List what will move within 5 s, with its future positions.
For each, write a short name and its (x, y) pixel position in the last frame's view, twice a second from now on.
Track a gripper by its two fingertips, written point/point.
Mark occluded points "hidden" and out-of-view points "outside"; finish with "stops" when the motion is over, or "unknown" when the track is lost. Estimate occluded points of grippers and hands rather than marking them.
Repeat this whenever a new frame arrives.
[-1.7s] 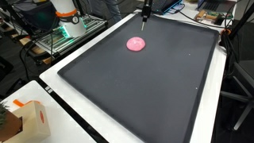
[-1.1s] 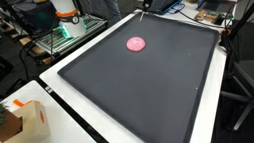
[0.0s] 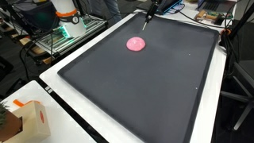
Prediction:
thin stick with black holder: (146, 23) (145, 25) (145, 26) (145, 26) (147, 26) (149, 25) (151, 20) (151, 14) (150, 8) (149, 3) (148, 2)
gripper: (148, 22)/(147, 23) (146, 24)/(146, 24) (146, 25)/(146, 26) (147, 26)/(146, 26) (148, 26)/(147, 26) (151, 24)/(150, 25) (153, 20)/(153, 20) (152, 12)/(152, 12) (149, 2)/(149, 2) outside outside

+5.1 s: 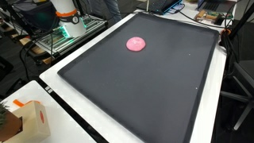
thin stick with black holder: (148, 2) (147, 7) (145, 12) (138, 23) (136, 30) (136, 34) (136, 36) (136, 39) (136, 39) (136, 39) (137, 34)
gripper: outside (149, 0)/outside (147, 10)/(146, 9) (138, 22)/(138, 22) (137, 29)/(136, 29) (137, 35)/(136, 34) (136, 38)/(136, 37) (136, 40)/(136, 39) (136, 40)/(136, 39) (136, 39)/(136, 38) (138, 36)/(137, 35)

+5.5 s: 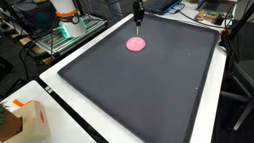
thin stick with black holder: (138, 27) (138, 18) (139, 9) (139, 9) (140, 10) (140, 11) (139, 16) (135, 23) (130, 30) (128, 36) (130, 40)
gripper: (139, 26)/(138, 25) (139, 13)/(139, 13) (140, 7)/(139, 6) (141, 5)/(140, 5) (141, 5)/(140, 5) (140, 9)/(141, 8) (139, 17)/(140, 15) (135, 22)/(136, 20) (133, 30)/(134, 27) (131, 36)/(132, 34) (129, 40)/(129, 37)

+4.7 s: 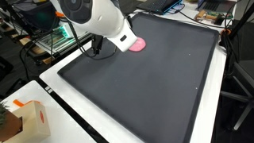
thin stick with black holder: (129, 38) (131, 40) (131, 42) (131, 42) (130, 43) (129, 38) (134, 26) (140, 20) (142, 19) (141, 15) (141, 15)
gripper: (131, 38)/(131, 35) (129, 41)/(129, 39) (128, 43)/(128, 40) (129, 42)/(129, 40) (130, 40)/(130, 38) (132, 34)/(132, 31) (134, 25)/(134, 23) (140, 20)/(140, 18) (142, 19)/(143, 18) (141, 15)/(141, 14) (141, 15)/(141, 13)

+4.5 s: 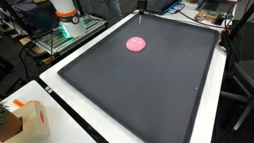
thin stick with black holder: (141, 15) (141, 15) (141, 15) (143, 12) (149, 5) (152, 4) (151, 10) (149, 17) (148, 22) (148, 25) (149, 25)
gripper: (141, 15)/(141, 14) (141, 15)/(141, 13) (141, 15)/(141, 13) (143, 13)/(143, 11) (151, 2)/(151, 2) (153, 1)/(153, 1) (152, 9)/(152, 10) (150, 16)/(150, 17) (150, 21)/(150, 22) (149, 25)/(150, 26) (151, 25)/(151, 26)

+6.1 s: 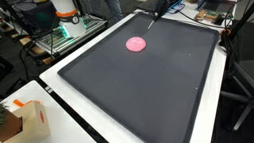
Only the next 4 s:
thin stick with black holder: (153, 21) (154, 17) (155, 11) (153, 2) hidden hidden hidden hidden (150, 1)
gripper: (154, 20)/(155, 21) (155, 17)/(156, 17) (156, 10)/(157, 10) (154, 1)/(155, 1) outside outside outside outside (150, 2)/(149, 1)

